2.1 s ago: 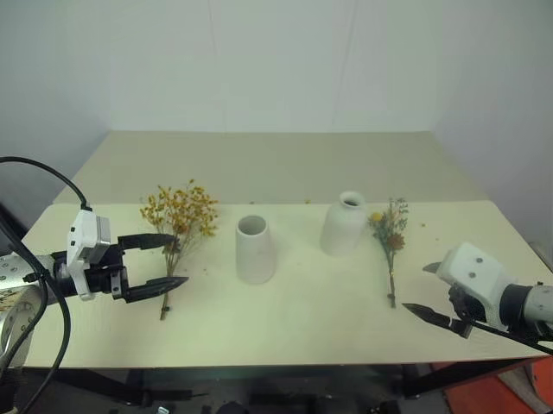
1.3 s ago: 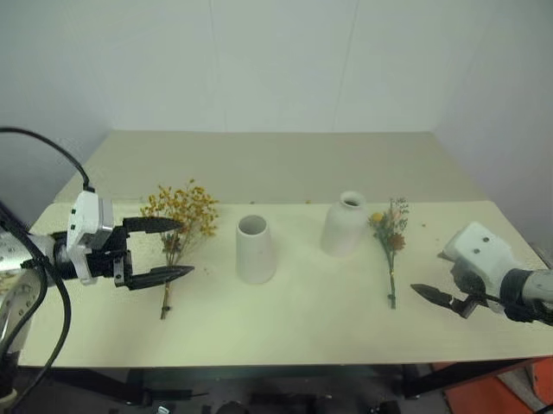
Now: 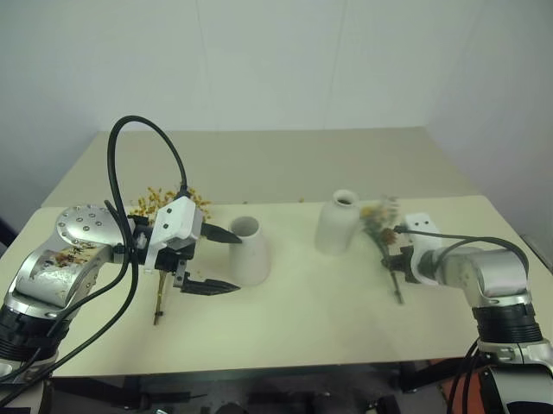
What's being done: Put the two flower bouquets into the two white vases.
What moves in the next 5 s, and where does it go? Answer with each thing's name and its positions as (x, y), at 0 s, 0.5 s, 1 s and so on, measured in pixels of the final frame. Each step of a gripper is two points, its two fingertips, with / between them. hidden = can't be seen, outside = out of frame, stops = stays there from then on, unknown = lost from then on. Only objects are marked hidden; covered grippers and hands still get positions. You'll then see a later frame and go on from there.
mixed bouquet with pine cone: (384, 239) (406, 179) (445, 91) (425, 68) (388, 80) (377, 101) (365, 123) (355, 149) (352, 167) (352, 168) (359, 169)
left gripper: (243, 241)/(241, 288) (242, 240)/(241, 287) (239, 235)/(240, 282) (232, 221)/(239, 264) (230, 217)/(242, 255) (232, 218)/(244, 256) (233, 219)/(246, 256) (234, 219)/(247, 256) (223, 220)/(236, 257) (170, 234)/(190, 265) (145, 243)/(178, 254)
right gripper: (389, 259)/(381, 262) (412, 208)/(406, 210) (440, 138)/(434, 138) (407, 120)/(401, 116) (374, 132)/(368, 129) (371, 143)/(356, 141) (368, 155)/(345, 153) (376, 167)/(340, 168) (392, 181)/(355, 189) (369, 214)/(343, 245) (331, 256)/(318, 298)

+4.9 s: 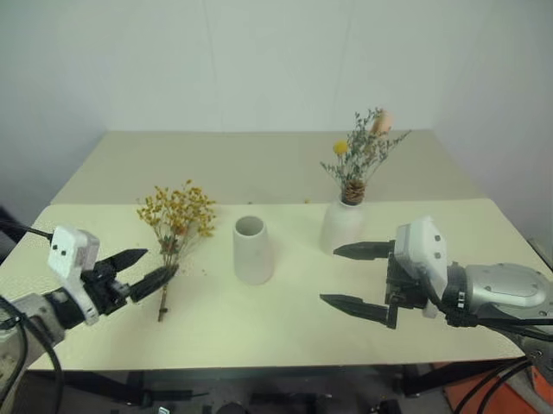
yellow flower bouquet: (175, 234) (176, 233) (176, 233) (176, 233) (173, 175) (167, 84) (197, 77) (228, 70) (242, 99) (247, 115) (251, 160)
left gripper: (149, 250)/(179, 265) (154, 247)/(179, 258) (166, 252)/(181, 263) (176, 255)/(181, 261) (170, 213)/(176, 217) (170, 141)/(178, 144) (211, 135)/(217, 139) (252, 130)/(256, 134) (268, 166)/(272, 169) (270, 176)/(273, 181) (243, 188)/(257, 218)
right gripper: (333, 252)/(319, 295) (332, 257)/(317, 297) (334, 257)/(317, 295) (334, 259)/(315, 294) (334, 261)/(317, 299) (335, 259)/(317, 298) (343, 251)/(321, 285) (350, 242)/(324, 272) (354, 241)/(327, 272) stops

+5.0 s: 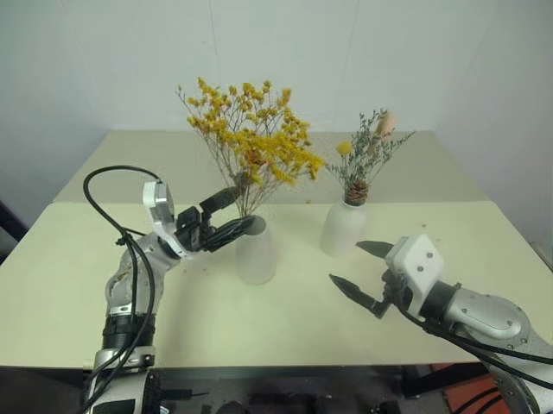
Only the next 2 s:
yellow flower bouquet: (251, 160) (248, 168) (249, 181) stops
left gripper: (243, 188)/(257, 218) (214, 205)/(225, 237) (183, 228)/(193, 263) (181, 223)/(193, 258) (179, 215)/(191, 249)
right gripper: (355, 244)/(328, 274) (360, 245)/(334, 276) (369, 246)/(343, 276) (432, 241)/(404, 277) (442, 243)/(414, 279)

